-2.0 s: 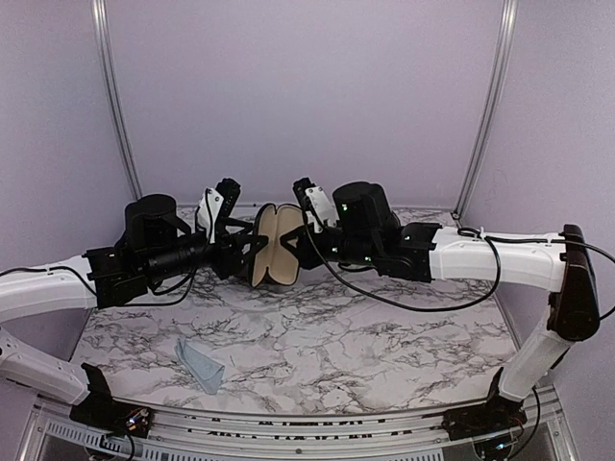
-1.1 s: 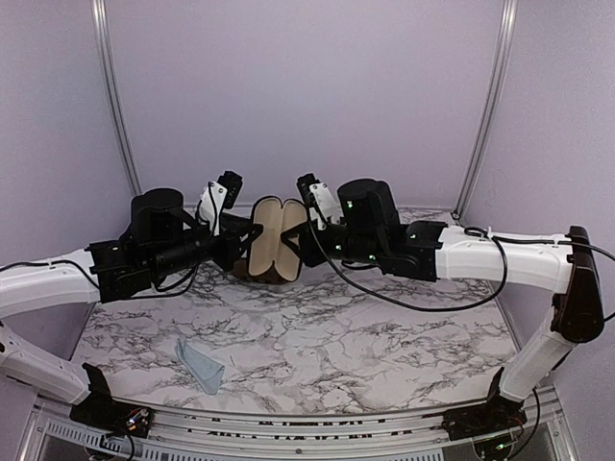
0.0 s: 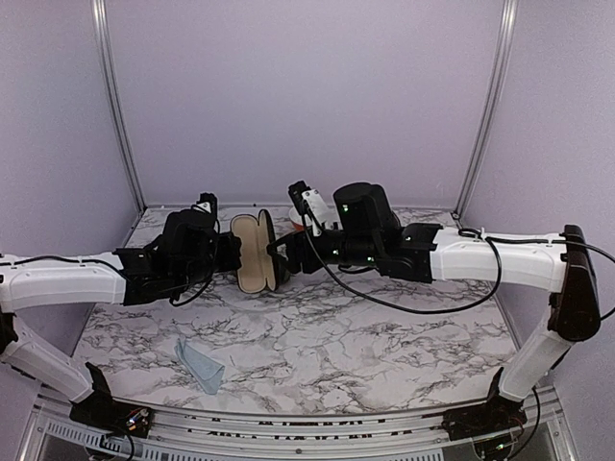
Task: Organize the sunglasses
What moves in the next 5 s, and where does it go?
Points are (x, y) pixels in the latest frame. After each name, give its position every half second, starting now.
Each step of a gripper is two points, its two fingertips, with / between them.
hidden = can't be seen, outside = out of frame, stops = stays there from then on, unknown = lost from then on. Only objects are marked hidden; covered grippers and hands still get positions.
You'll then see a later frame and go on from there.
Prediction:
black glasses case with tan lining: (256, 252) (244, 260) (237, 270) (235, 278) (243, 280) (253, 278) (251, 278) (243, 279) (245, 284) (250, 282) (251, 281)
robot's left gripper: (236, 243)/(239, 242) (225, 258)/(227, 256) (211, 273)/(212, 271) (210, 282)/(211, 280) (229, 293)/(229, 291) (239, 290)/(240, 288) (241, 289)/(241, 286) (230, 290)/(230, 287) (231, 296)/(232, 293) (236, 294)/(237, 288) (232, 297)/(237, 279)
robot's right gripper: (268, 250)/(289, 241) (297, 240)/(319, 234) (305, 241)/(327, 236) (308, 247)/(330, 243) (314, 249)/(335, 245) (315, 248)/(337, 245) (317, 251)/(338, 247) (318, 253)/(339, 249) stops

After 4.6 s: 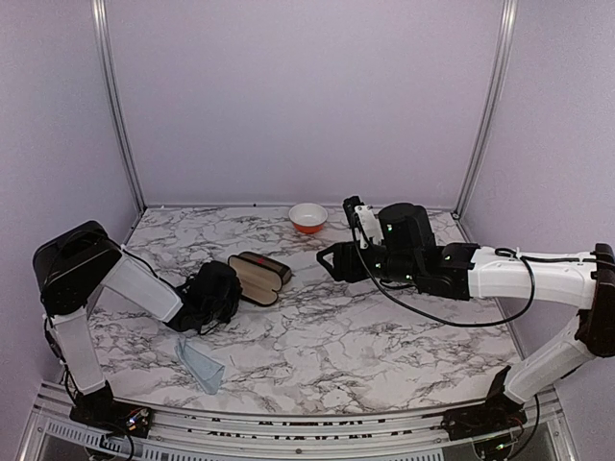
robot's left gripper: (236, 294)/(237, 287) (230, 299)/(235, 278) (202, 306)/(214, 273) (152, 269)/(180, 246) (107, 238)/(146, 234) (112, 252)/(152, 257) (111, 252)/(151, 259) (111, 252)/(151, 259) (110, 253)/(151, 259) (111, 253)/(151, 260) (126, 257)/(165, 267)
robot's right gripper: (319, 256)/(340, 252) (319, 256)/(340, 252) (323, 255)/(344, 251) (267, 282)/(283, 265) (214, 362)/(219, 344) (218, 381)/(221, 367) (209, 380)/(211, 366) (208, 381)/(209, 372) (208, 377)/(208, 375) (209, 376)/(209, 376) (239, 364)/(239, 363)

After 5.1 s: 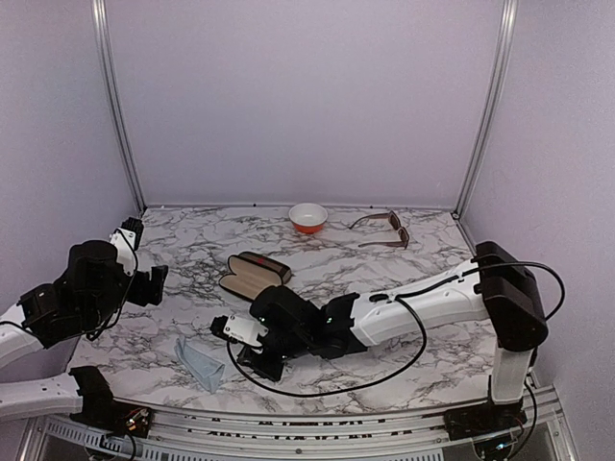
light blue cleaning cloth: (201, 365) (201, 365) (211, 366) (236, 367) (263, 374) stops
robot's left gripper: (129, 258)/(166, 269) (130, 259)/(167, 270) (129, 259)/(167, 270) (142, 265)/(176, 278) (175, 277)/(205, 291) (212, 306)/(235, 314) (237, 337)/(254, 336) (244, 345)/(256, 344) (252, 345)/(252, 345) (257, 337)/(257, 337) (259, 335)/(259, 335)
robot's right gripper: (239, 364)/(240, 360) (219, 372)/(223, 362) (219, 367)/(220, 364) (251, 369)/(251, 369) (302, 377)/(306, 371) (291, 365)/(296, 357) (290, 361)/(295, 353) (290, 362)/(295, 354) (289, 368)/(294, 359) (279, 377)/(283, 368) (277, 384)/(282, 375)

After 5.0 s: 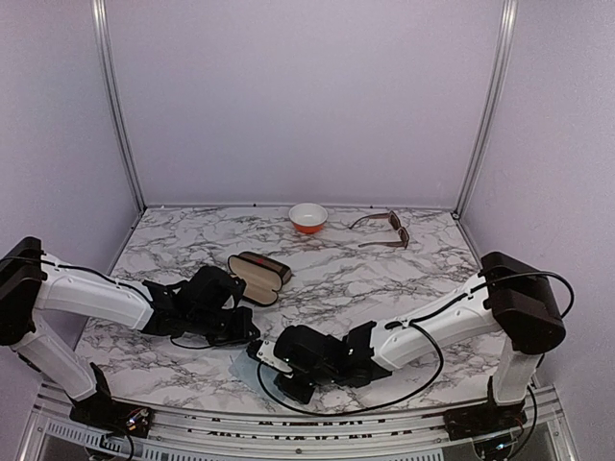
light blue cleaning cloth: (264, 374) (263, 373) (265, 372) (265, 372) (265, 371) (265, 371) (270, 371) (281, 372) (294, 375) (298, 376) (300, 374)
robot's left gripper: (259, 335)/(259, 335) (259, 335)/(259, 335) (259, 334)/(259, 334) (259, 334)/(259, 334) (239, 328)/(259, 327) (218, 322)/(240, 323) (218, 321)/(237, 325) (236, 352)/(247, 369) (262, 380)/(265, 401) (279, 388)/(278, 404) (282, 390)/(282, 393)
robot's right gripper: (276, 384)/(281, 375) (273, 384)/(275, 380) (280, 378)/(280, 378) (280, 373)/(281, 370) (278, 398)/(282, 386) (276, 396)/(280, 386) (280, 389)/(280, 389) (310, 391)/(310, 391) (323, 392)/(323, 392) stops

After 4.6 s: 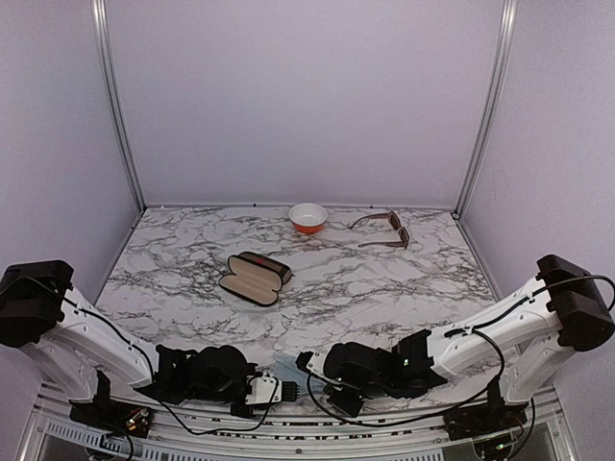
light blue cleaning cloth: (299, 376) (300, 373) (303, 370) (308, 368) (311, 375) (309, 382) (309, 385) (311, 380) (312, 374) (314, 370) (314, 369)
robot's left gripper: (282, 389)/(282, 400) (282, 391)/(282, 391) (287, 378)/(287, 378) (286, 354)/(286, 354) (282, 360)/(282, 360) (282, 372)/(282, 372) (284, 381)/(284, 381) (287, 366)/(287, 366) (286, 359)/(286, 359) (290, 349)/(290, 349) (289, 343)/(289, 343)
robot's right gripper: (326, 391)/(326, 391) (327, 388)/(327, 388) (328, 375)/(328, 375) (325, 358)/(325, 358) (325, 363)/(325, 363) (324, 373)/(324, 373) (325, 377)/(325, 377) (330, 365)/(330, 365) (332, 355)/(332, 355) (335, 347)/(335, 347) (336, 352)/(336, 352)

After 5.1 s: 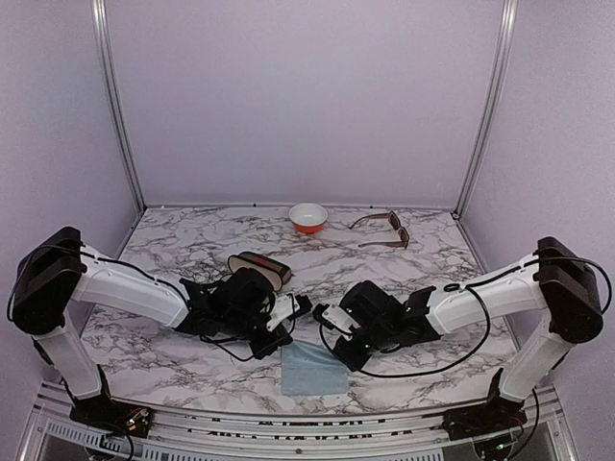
robot's left gripper: (290, 341)/(290, 341) (291, 325)/(296, 333) (268, 283)/(291, 306) (241, 276)/(271, 300) (263, 340)/(268, 373) (275, 370)/(274, 391) (285, 382)/(283, 396) (291, 384)/(290, 388) (292, 386)/(292, 386) (285, 389)/(285, 389) (282, 390)/(282, 391)
robot's right gripper: (335, 352)/(335, 352) (331, 340)/(339, 332) (333, 322)/(349, 310) (338, 318)/(370, 294) (336, 382)/(348, 344) (334, 394)/(339, 359) (334, 395)/(340, 363) (334, 395)/(340, 364) (332, 392)/(339, 366) (332, 395)/(338, 371) (334, 401)/(339, 382)

